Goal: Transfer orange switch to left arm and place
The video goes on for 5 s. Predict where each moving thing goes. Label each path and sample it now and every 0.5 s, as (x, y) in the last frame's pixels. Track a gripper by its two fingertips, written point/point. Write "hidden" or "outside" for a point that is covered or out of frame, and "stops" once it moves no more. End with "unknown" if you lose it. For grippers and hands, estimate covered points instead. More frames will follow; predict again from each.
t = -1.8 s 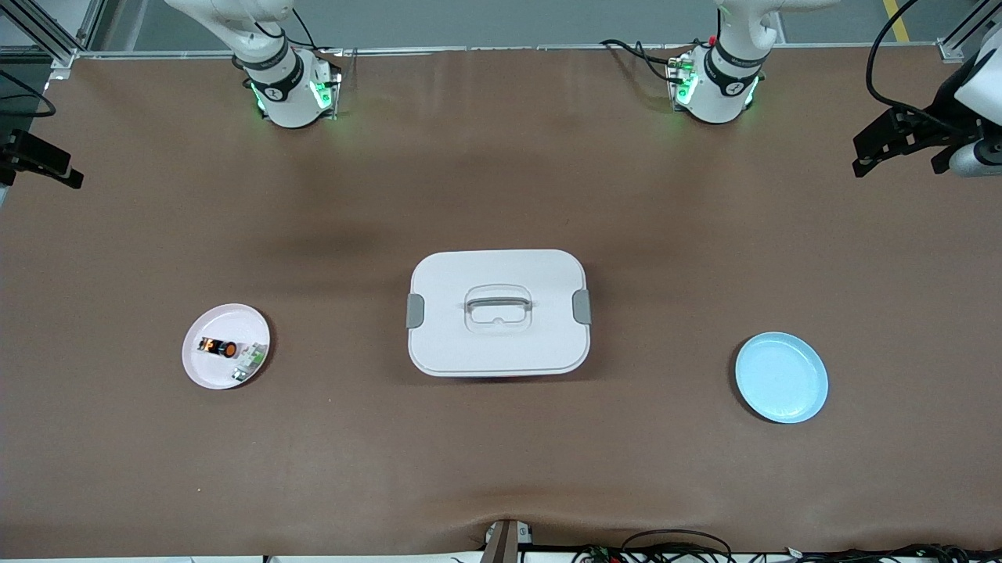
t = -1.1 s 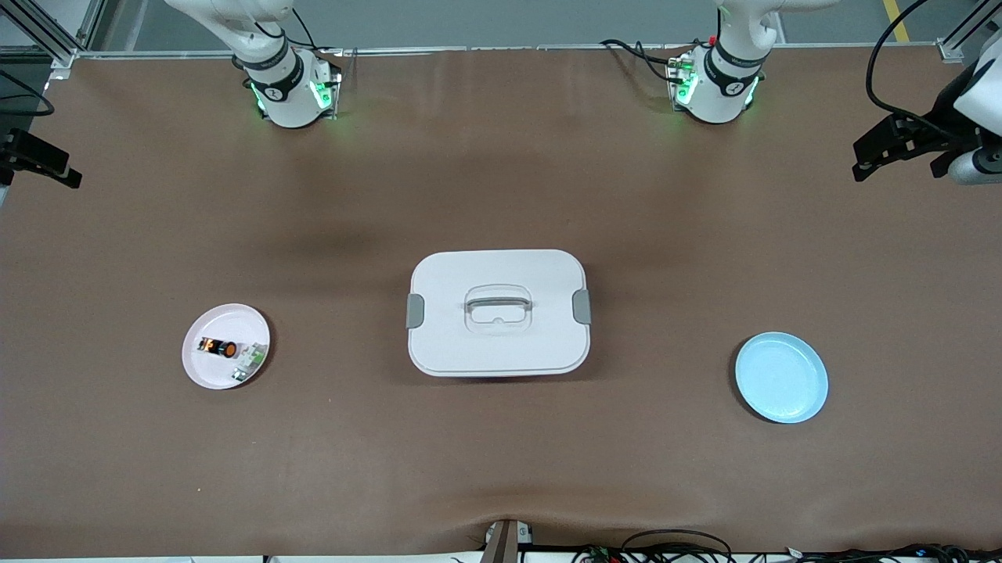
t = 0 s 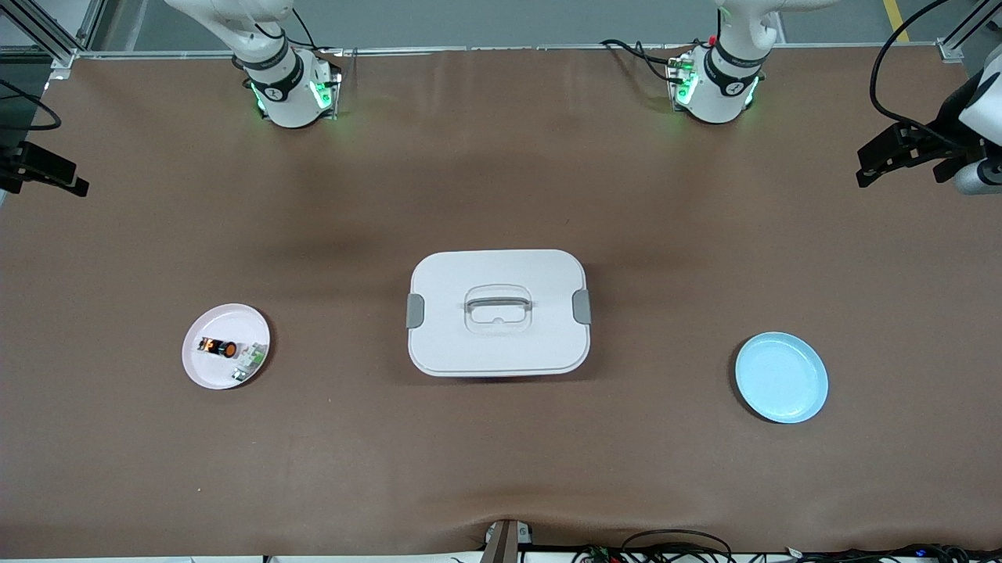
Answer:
robot's right gripper: (24, 187)/(85, 190) (70, 245)/(123, 249) (124, 304)/(168, 309) (146, 328)/(187, 334) (169, 337)/(205, 346) (181, 344)/(216, 354) (193, 346)/(226, 356) (205, 340)/(238, 350) stops

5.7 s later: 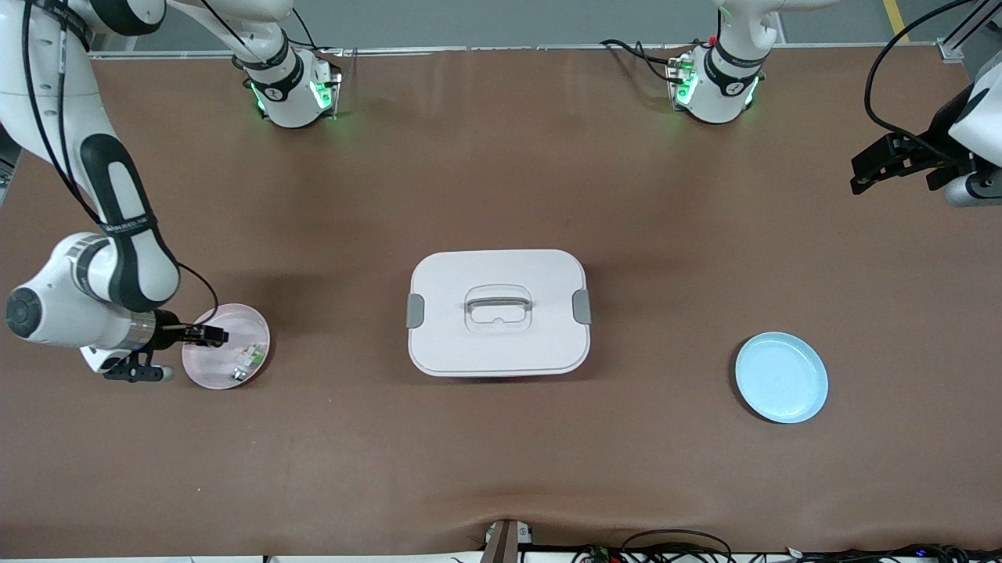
orange and black switch: (210, 335) (211, 327) (219, 324) (266, 320) (320, 316) (405, 299) (452, 302) (484, 308) (501, 299) (510, 280) (518, 263)
robot's left gripper: (856, 189)/(925, 185) (858, 195)/(928, 191) (848, 219)/(915, 215) (798, 235)/(859, 237) (737, 248)/(791, 258) (689, 259)/(740, 274) (667, 260)/(711, 275) (646, 254)/(691, 270) (601, 257)/(646, 276) (545, 273)/(585, 288) (540, 273)/(579, 287)
robot's right gripper: (195, 335)/(222, 336) (176, 332)/(204, 324) (199, 340)/(230, 323) (247, 343)/(278, 319) (315, 330)/(344, 309) (403, 300)/(427, 294) (461, 290)/(469, 305) (499, 296)/(495, 326) (523, 281)/(515, 320) (534, 265)/(524, 306) (537, 246)/(527, 289)

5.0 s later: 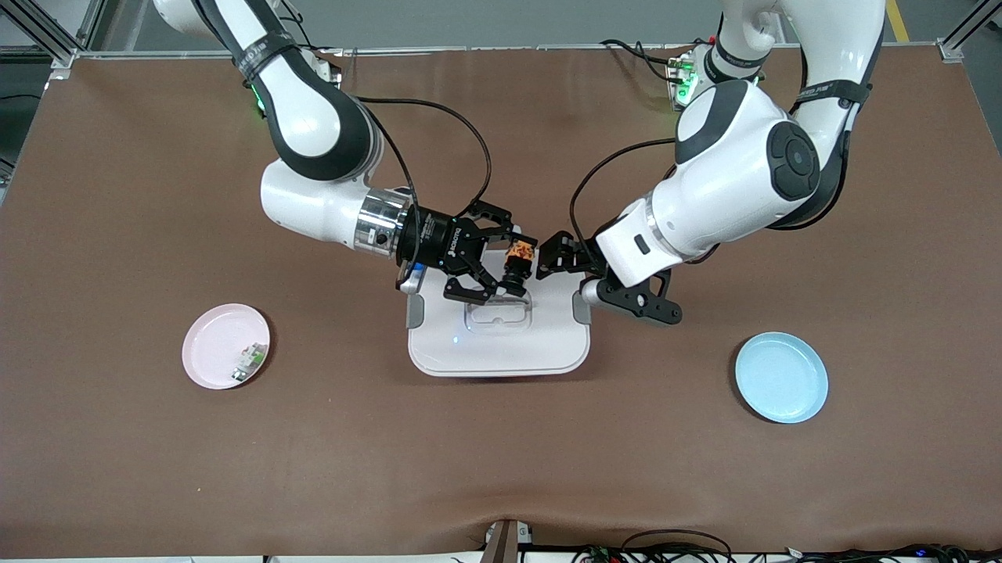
orange and black switch: (518, 263) (521, 260) (524, 257) (526, 255) (526, 255) (526, 255) (526, 256) (527, 261) (545, 277) (601, 298) (699, 319)
robot's left gripper: (539, 273)/(579, 287) (546, 270)/(586, 285) (521, 251)/(562, 265) (515, 247)/(555, 261) (514, 248)/(552, 261) (512, 248)/(541, 259) (514, 249)/(537, 258) (515, 250)/(538, 258) (530, 262)/(553, 269) (583, 285)/(607, 290) (686, 307)/(708, 310)
robot's right gripper: (537, 246)/(526, 289) (536, 248)/(526, 289) (546, 242)/(537, 282) (546, 242)/(537, 282) (546, 242)/(537, 282) (546, 242)/(537, 282) (546, 242)/(537, 282) (545, 238)/(535, 285) (542, 235)/(530, 289) (529, 240)/(526, 288) (484, 246)/(501, 281)

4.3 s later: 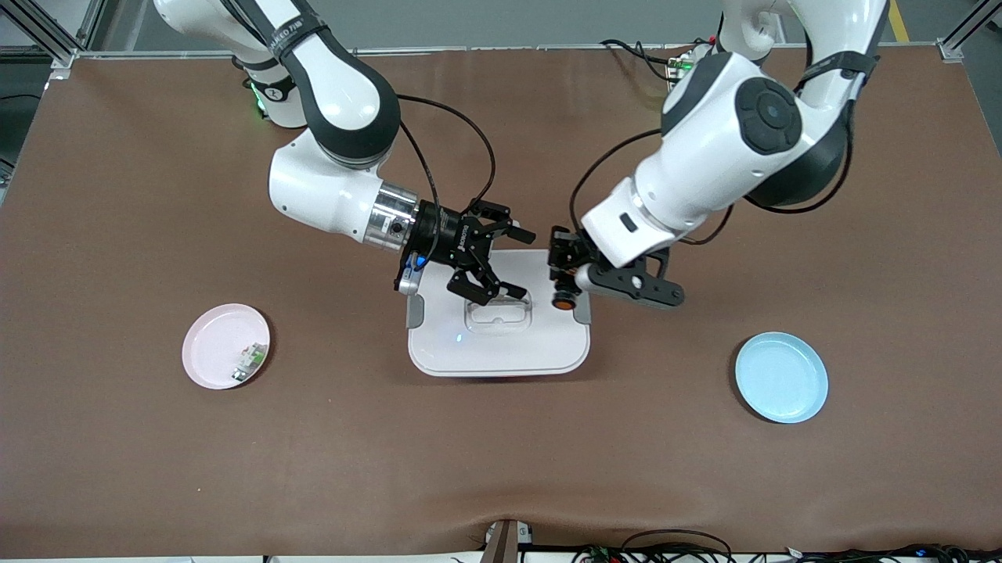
orange and black switch: (564, 289) (662, 311) (740, 325) (787, 336) (806, 353) (800, 369) (780, 375) (778, 368) stops
robot's left gripper: (554, 275)/(577, 281) (649, 303)/(672, 306) (738, 312)/(762, 318) (782, 317)/(805, 326) (807, 338)/(823, 356) (806, 358)/(818, 376) (793, 361)/(806, 383) (795, 352)/(820, 393) (823, 344)/(853, 388) (847, 317)/(894, 354) (871, 297)/(934, 320)
robot's right gripper: (533, 241)/(525, 291) (508, 239)/(518, 278) (435, 258)/(462, 282) (325, 273)/(364, 286) (248, 276)/(292, 280) (167, 269)/(215, 272) (107, 255)/(158, 261) (89, 232)/(143, 238) (90, 186)/(146, 192) (80, 181)/(137, 187) (54, 201)/(113, 204)

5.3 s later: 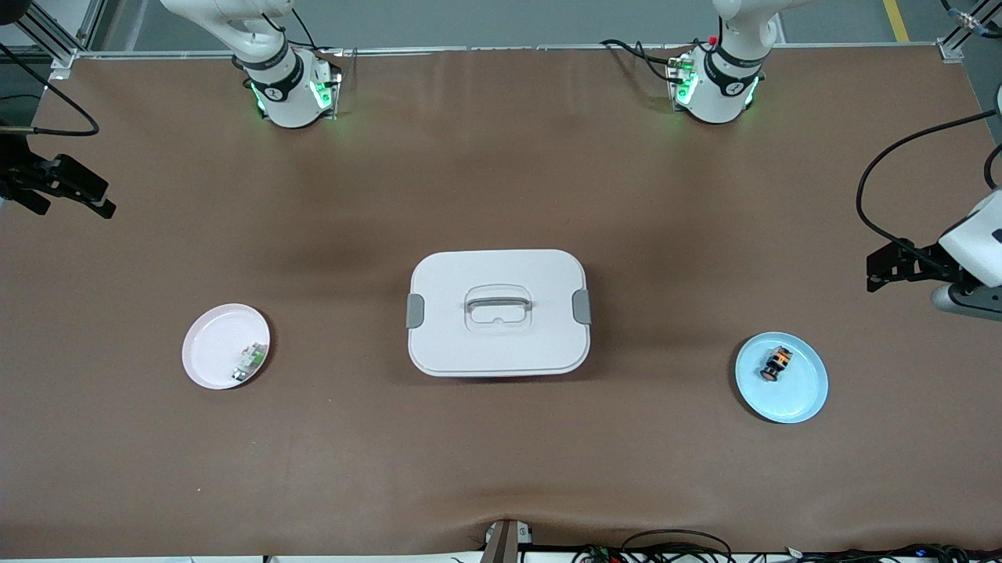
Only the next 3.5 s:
robot's left gripper: (872, 287)/(942, 300) (855, 263)/(926, 264) (841, 221)/(913, 221) (838, 185)/(907, 181) (841, 167)/(912, 166) stops

